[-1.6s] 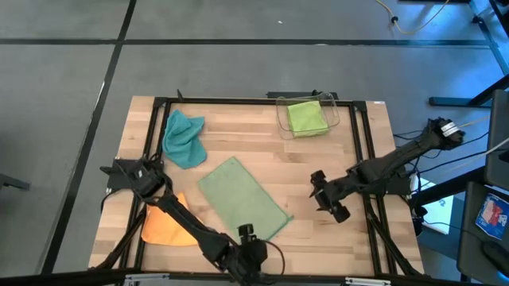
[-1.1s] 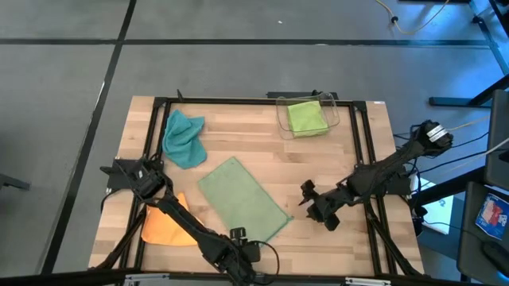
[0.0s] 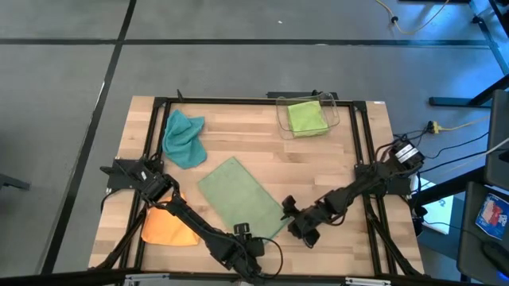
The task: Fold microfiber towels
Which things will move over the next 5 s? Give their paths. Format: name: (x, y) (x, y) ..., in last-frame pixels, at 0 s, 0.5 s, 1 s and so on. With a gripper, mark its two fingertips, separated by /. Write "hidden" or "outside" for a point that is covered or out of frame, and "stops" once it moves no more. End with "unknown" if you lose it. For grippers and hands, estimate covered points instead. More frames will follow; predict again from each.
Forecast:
pale green towel: (243, 202) (243, 202) (243, 202) (243, 202) (244, 202) (244, 201) (243, 199) (239, 196) (235, 193) (231, 191) (231, 190)
robot's left gripper: (254, 245)/(255, 256) (253, 246)/(255, 258) (255, 244)/(256, 255) (257, 242)/(258, 250) (258, 245)/(258, 245) (263, 243)/(263, 243) (256, 236)/(256, 236) (247, 228)/(247, 228) (237, 219)/(237, 219) (237, 214)/(237, 214) (219, 200)/(219, 200)
robot's right gripper: (289, 229)/(282, 219) (288, 225)/(285, 218) (286, 221)/(285, 217) (285, 219)/(285, 218) (285, 219)/(285, 219) (283, 213)/(283, 213) (277, 205)/(277, 204) (269, 192)/(268, 191) (260, 185)/(260, 185) (254, 182)/(253, 181) (249, 172)/(249, 171)

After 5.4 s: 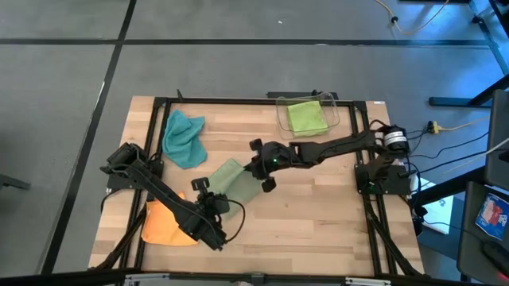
pale green towel: (230, 189) (229, 188) (228, 187) (228, 187) (227, 186) (227, 186) (229, 183) (235, 164) (242, 136) stops
robot's left gripper: (216, 196)/(216, 196) (213, 193)/(213, 193) (209, 191)/(209, 191) (208, 187)/(209, 190) (201, 189)/(202, 193) (220, 195)/(223, 199) (231, 191)/(234, 195) (244, 161)/(246, 164) (249, 122)/(251, 125) (212, 149)/(215, 152) (171, 223)/(174, 226)
robot's right gripper: (244, 169)/(244, 168) (234, 165)/(234, 164) (235, 164)/(235, 163) (235, 165)/(234, 160) (253, 169)/(250, 162) (309, 196)/(305, 190) (342, 205)/(339, 197) (350, 201)/(347, 194) (347, 203)/(345, 196) (347, 204)/(344, 196) (342, 200)/(340, 192)

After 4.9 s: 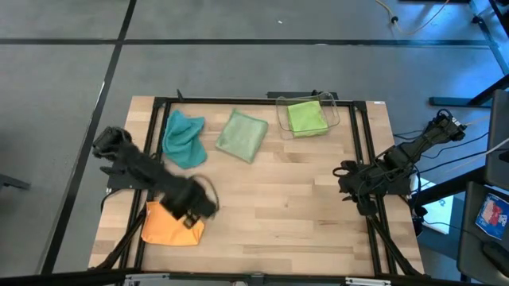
orange towel: (170, 222) (178, 230) (204, 216) (232, 200) (255, 187) stops
robot's left gripper: (170, 210)/(173, 213) (192, 236)/(195, 238) (267, 193)/(268, 195) (241, 195)/(242, 196) (230, 176)/(230, 176) (236, 178)/(237, 179) (227, 176)/(232, 180) (213, 167)/(219, 173) (209, 158)/(216, 163) (224, 175)/(231, 178) (223, 179)/(230, 182)
robot's right gripper: (344, 201)/(341, 193) (341, 201)/(338, 193) (339, 201)/(337, 194) (323, 188)/(322, 180) (320, 190)/(319, 182) (320, 192)/(320, 184) stops

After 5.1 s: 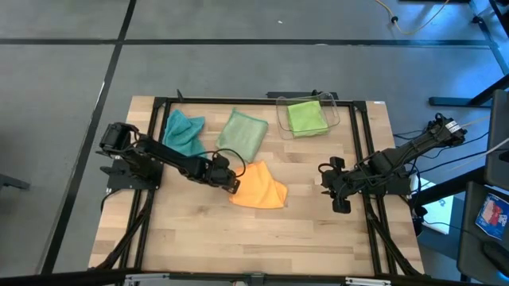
robot's left gripper: (224, 178)/(231, 181) (228, 177)/(235, 180) (228, 176)/(235, 180) (230, 175)/(236, 178) (228, 176)/(231, 178) (229, 177)/(229, 177) (229, 178)/(229, 178) (229, 177)/(229, 177) (229, 177)/(229, 177) (230, 176)/(230, 176) (239, 178)/(239, 178)
robot's right gripper: (322, 194)/(322, 186) (322, 194)/(322, 186) (322, 194)/(322, 186) (322, 194)/(322, 186) (322, 194)/(322, 186) (318, 195)/(317, 188) (289, 171)/(290, 164) (270, 171)/(271, 165) (264, 170)/(266, 165) (263, 167)/(264, 165) (261, 167)/(261, 167)

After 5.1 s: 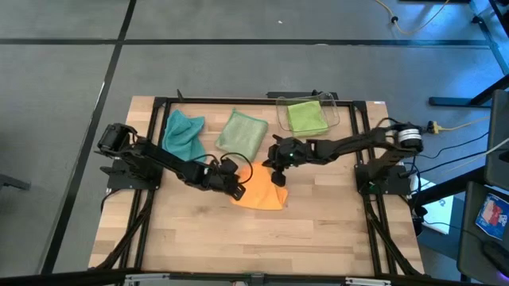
orange towel: (258, 188) (260, 181) (260, 163) (260, 151) (262, 176) (264, 192) (263, 196) (262, 194) stops
robot's left gripper: (240, 177)/(240, 177) (242, 167)/(242, 167) (241, 154)/(241, 154) (246, 144)/(246, 144) (244, 171)/(244, 171) (254, 201)/(254, 201) (250, 195)/(250, 195) (244, 185)/(244, 185) (241, 183)/(241, 183) (235, 178)/(239, 182) (246, 199)/(249, 203)
robot's right gripper: (262, 165)/(262, 165) (269, 162)/(269, 161) (275, 149)/(275, 149) (281, 141)/(281, 141) (288, 173)/(288, 173) (289, 201)/(289, 201) (283, 189)/(283, 189) (279, 177)/(279, 177) (277, 175)/(278, 172) (278, 178)/(279, 169) (293, 203)/(291, 195)

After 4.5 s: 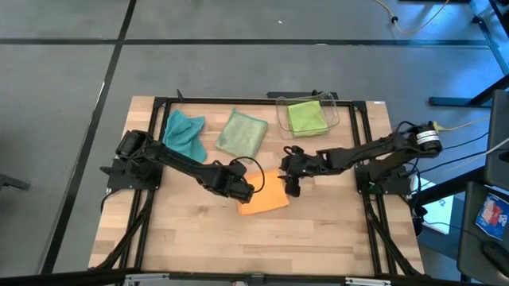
orange towel: (261, 192) (261, 192) (261, 192) (261, 192) (261, 192) (261, 192) (260, 191) (260, 190) (259, 185) (251, 169) (246, 140)
robot's left gripper: (235, 178)/(239, 182) (246, 199)/(249, 203) (255, 207)/(257, 213) (255, 195)/(258, 207) (255, 200)/(255, 212) (252, 205)/(252, 216) (250, 201)/(250, 211) (249, 199)/(249, 207) (250, 197)/(250, 197) (242, 165)/(242, 165) (230, 137)/(230, 137)
robot's right gripper: (278, 178)/(279, 169) (293, 203)/(291, 195) (287, 210)/(284, 200) (287, 210)/(283, 194) (287, 214)/(281, 200) (281, 209)/(277, 195) (279, 206)/(275, 192) (278, 201)/(277, 192) (275, 195)/(275, 194) (260, 168)/(260, 168) (251, 132)/(251, 132)

